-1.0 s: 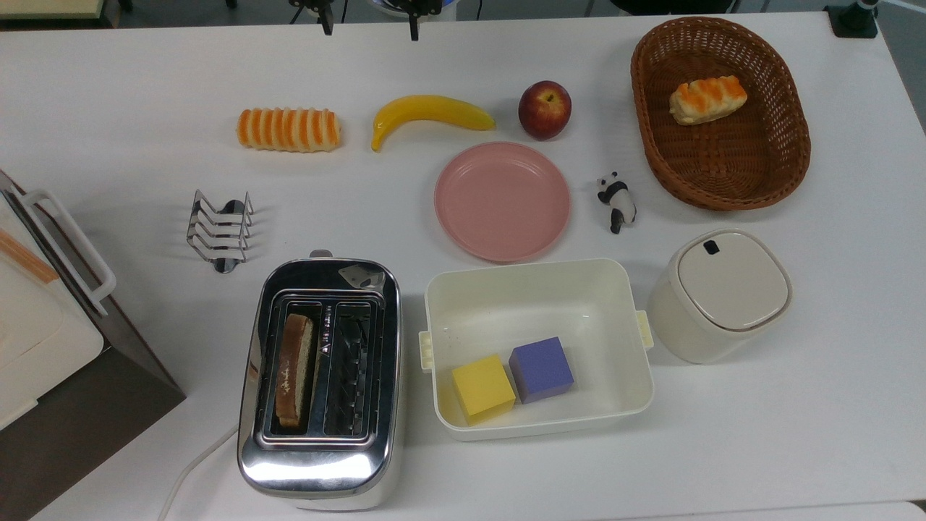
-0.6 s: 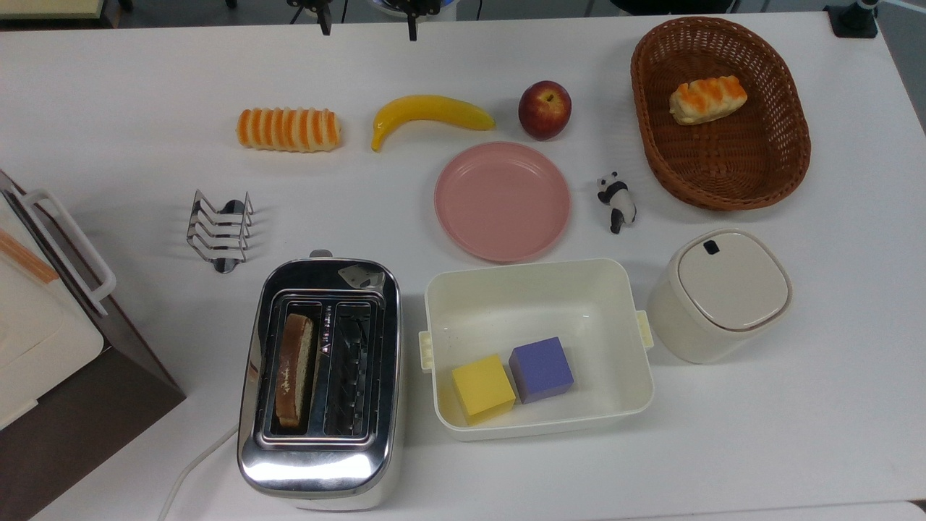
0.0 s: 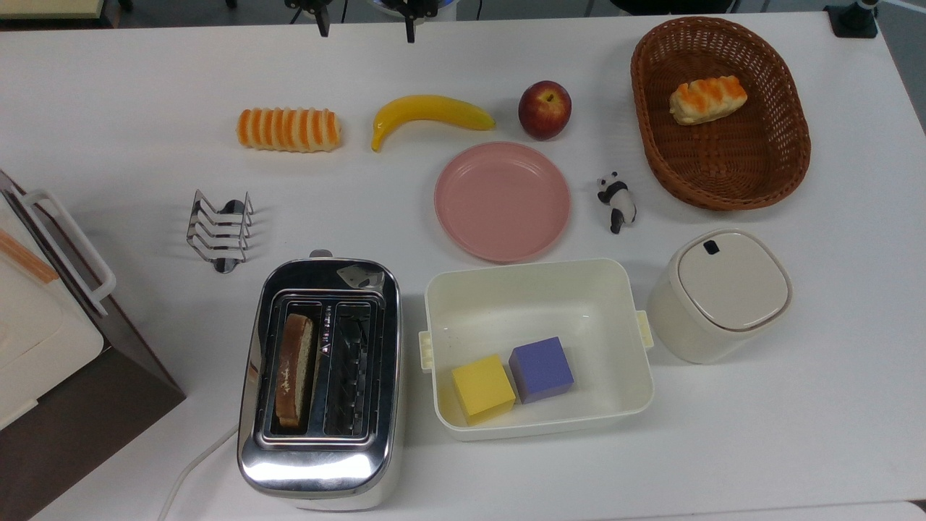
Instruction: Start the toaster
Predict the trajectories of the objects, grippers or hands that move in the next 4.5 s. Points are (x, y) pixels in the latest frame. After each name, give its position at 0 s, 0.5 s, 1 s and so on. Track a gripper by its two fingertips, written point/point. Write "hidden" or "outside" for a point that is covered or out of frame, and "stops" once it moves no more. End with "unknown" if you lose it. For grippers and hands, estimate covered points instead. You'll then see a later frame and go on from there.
black robot gripper: (324, 36)/(411, 42) (323, 39)/(408, 45) (322, 44)/(408, 46) (330, 49)/(401, 49) (340, 109)/(347, 109) (320, 220)/(327, 220) (324, 269)/(331, 269) (326, 272)/(333, 272) (319, 191)/(347, 191) (317, 94)/(382, 93)

